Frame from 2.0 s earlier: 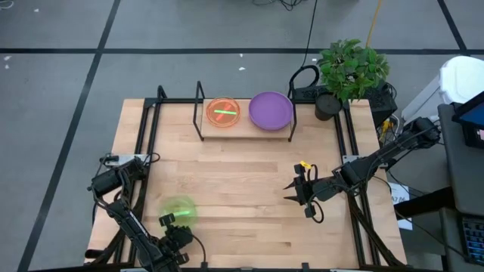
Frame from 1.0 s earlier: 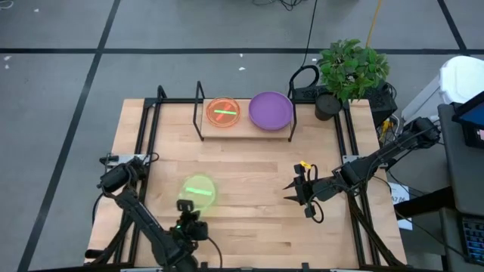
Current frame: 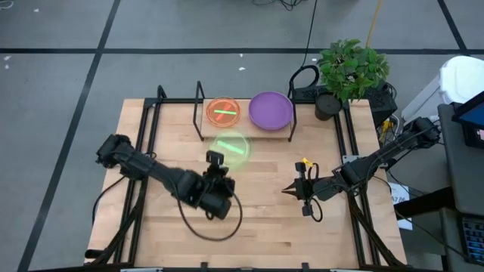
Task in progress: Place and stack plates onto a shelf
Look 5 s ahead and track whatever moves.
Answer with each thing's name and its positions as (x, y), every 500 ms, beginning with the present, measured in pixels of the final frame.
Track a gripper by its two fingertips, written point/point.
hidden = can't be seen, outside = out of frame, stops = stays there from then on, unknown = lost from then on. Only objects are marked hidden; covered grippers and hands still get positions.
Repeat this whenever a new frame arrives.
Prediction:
translucent green plate: (230, 150) (228, 128) (231, 121) (232, 121) (226, 115) (222, 110) stops
robot's left gripper: (228, 169)/(228, 169) (228, 145)/(228, 145) (232, 135)/(232, 135) (235, 133)/(235, 133) (227, 127)/(227, 127) (226, 120)/(226, 120) (227, 119)/(227, 119) (227, 119)/(227, 120) (227, 119)/(228, 122) (228, 124)/(231, 129) (229, 143)/(232, 150)

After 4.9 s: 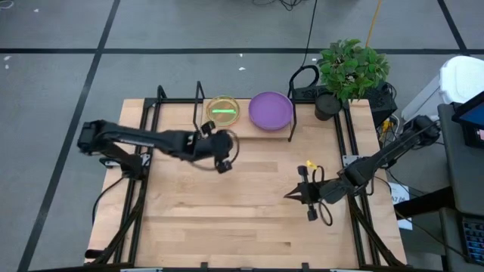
robot's left gripper: (230, 139)/(232, 146) (233, 162)/(234, 168) (228, 175)/(228, 179) (205, 180)/(205, 184) (198, 182)/(198, 186) (198, 181)/(198, 181) (198, 181)/(198, 181) (198, 181)/(198, 181) (197, 176)/(197, 176) (192, 175)/(192, 175) (190, 169)/(190, 169)
robot's right gripper: (284, 196)/(284, 196) (292, 190)/(292, 190) (293, 186)/(293, 186) (295, 183)/(295, 183) (298, 183)/(298, 183) (298, 182)/(298, 182) (299, 180)/(299, 180) (299, 175)/(299, 175) (299, 168)/(299, 168) stops

